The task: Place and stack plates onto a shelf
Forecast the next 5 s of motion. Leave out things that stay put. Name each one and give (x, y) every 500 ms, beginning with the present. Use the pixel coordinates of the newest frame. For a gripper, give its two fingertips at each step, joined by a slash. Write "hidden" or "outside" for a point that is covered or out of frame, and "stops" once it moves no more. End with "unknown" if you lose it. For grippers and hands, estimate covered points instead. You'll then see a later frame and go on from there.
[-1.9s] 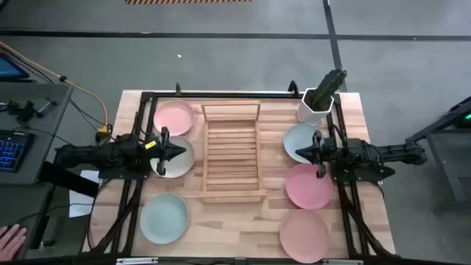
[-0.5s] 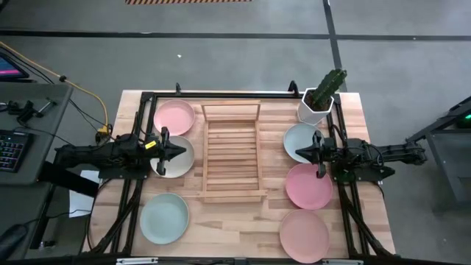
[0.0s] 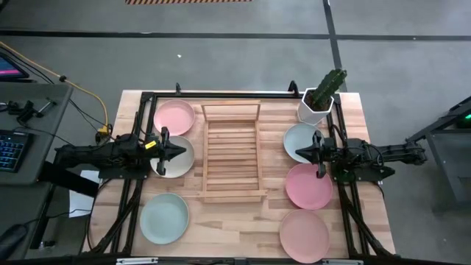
small light blue plate: (304, 143) (304, 143) (304, 143) (304, 143) (304, 143) (304, 143) (304, 143) (304, 143) (304, 143) (303, 143) (285, 141)
robot's right gripper: (296, 152)/(296, 152) (296, 152)/(296, 152) (296, 152)/(296, 152) (296, 152)/(296, 152) (296, 152)/(296, 152) (296, 152)/(296, 152) (305, 139)/(305, 139) (284, 140)/(286, 137) (282, 155)/(290, 150) (285, 156)/(291, 152) (275, 151)/(275, 151)

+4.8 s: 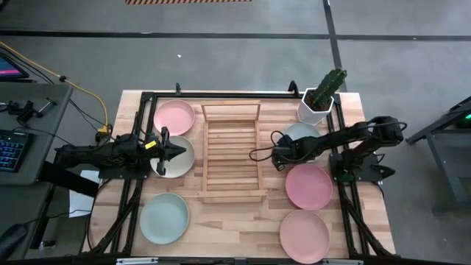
small light blue plate: (302, 142) (260, 138) (238, 138) (233, 139) stops
robot's left gripper: (186, 150)/(186, 150) (186, 150)/(186, 150) (186, 150)/(186, 150) (186, 150)/(186, 150) (186, 150)/(186, 150) (186, 150)/(186, 150) (186, 149)/(186, 149) (186, 126)/(187, 129) (187, 126)/(192, 131) stops
robot's right gripper: (286, 153)/(286, 153) (252, 154)/(252, 154) (241, 156)/(241, 156) (234, 156)/(234, 155) (240, 154)/(240, 144) (262, 157)/(264, 147) (264, 151)/(266, 141) stops

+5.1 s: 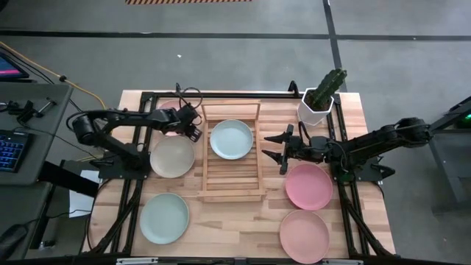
small light pink plate: (174, 118) (174, 115) (170, 95) (201, 122) (228, 153) (234, 160) (240, 168) (243, 171) stops
robot's left gripper: (187, 126)/(192, 130) (186, 125)/(187, 125) (181, 109)/(181, 109) (210, 139)/(210, 139) (215, 178)/(215, 178) (224, 188)/(224, 188) (227, 188)/(226, 189) (227, 168)/(223, 175) (222, 148)/(223, 155) (233, 144)/(233, 144) (239, 149)/(239, 149)
robot's right gripper: (262, 150)/(264, 140) (262, 150)/(264, 140) (262, 150)/(264, 140) (262, 150)/(264, 140) (262, 150)/(264, 140) (262, 151)/(264, 140) (262, 150)/(264, 140) (262, 150)/(264, 140) (263, 144)/(267, 134) stops

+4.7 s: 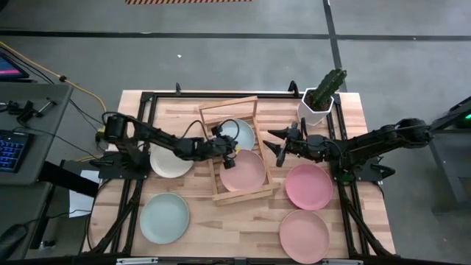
robot's left gripper: (237, 143)/(237, 143) (239, 152)/(239, 152) (229, 143)/(229, 143) (218, 147)/(218, 147) (218, 157)/(218, 157) (215, 138)/(215, 138) (213, 131)/(213, 131) (217, 135)/(217, 135) (216, 134)/(216, 134) (212, 130)/(212, 130) (206, 136)/(206, 136)
robot's right gripper: (263, 141)/(268, 132) (263, 141)/(267, 132) (263, 142)/(267, 133) (263, 142)/(267, 134) (263, 142)/(267, 134) (263, 142)/(267, 134) (275, 135)/(279, 132) (267, 134)/(267, 134) (253, 131)/(253, 131) (250, 130)/(250, 130) (253, 136)/(253, 136)

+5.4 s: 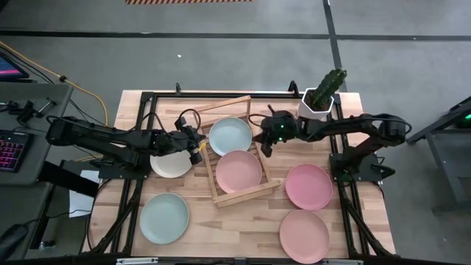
small light pink plate: (238, 172) (238, 172) (236, 173) (234, 174) (234, 174) (234, 174) (234, 174) (239, 173) (244, 178) (246, 184) (245, 181)
robot's right gripper: (252, 141)/(252, 141) (258, 158)/(260, 153) (256, 162)/(258, 157) (252, 164)/(254, 159) (252, 163)/(255, 158) (251, 166)/(254, 161) (251, 162)/(251, 162) (256, 157)/(256, 157) (257, 158)/(257, 158) (256, 165)/(256, 165) (254, 161)/(254, 161)

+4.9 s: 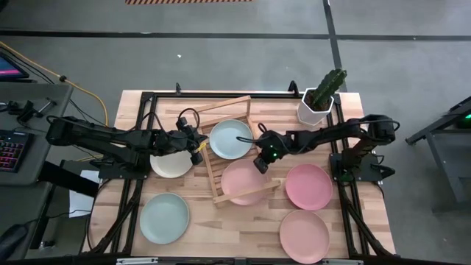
robot's left gripper: (207, 137)/(207, 137) (207, 137)/(207, 137) (205, 137)/(205, 137) (208, 141)/(208, 141) (205, 137)/(205, 137) (204, 137)/(204, 137) (204, 137)/(204, 137) (201, 137)/(202, 139) (194, 168)/(195, 173) (189, 163)/(193, 168) (189, 163)/(193, 169)
robot's right gripper: (254, 162)/(254, 162) (252, 159)/(253, 158) (254, 151)/(256, 147) (268, 146)/(271, 141) (264, 139)/(266, 134) (278, 152)/(280, 148) (286, 153)/(289, 150) (277, 137)/(280, 133) stops

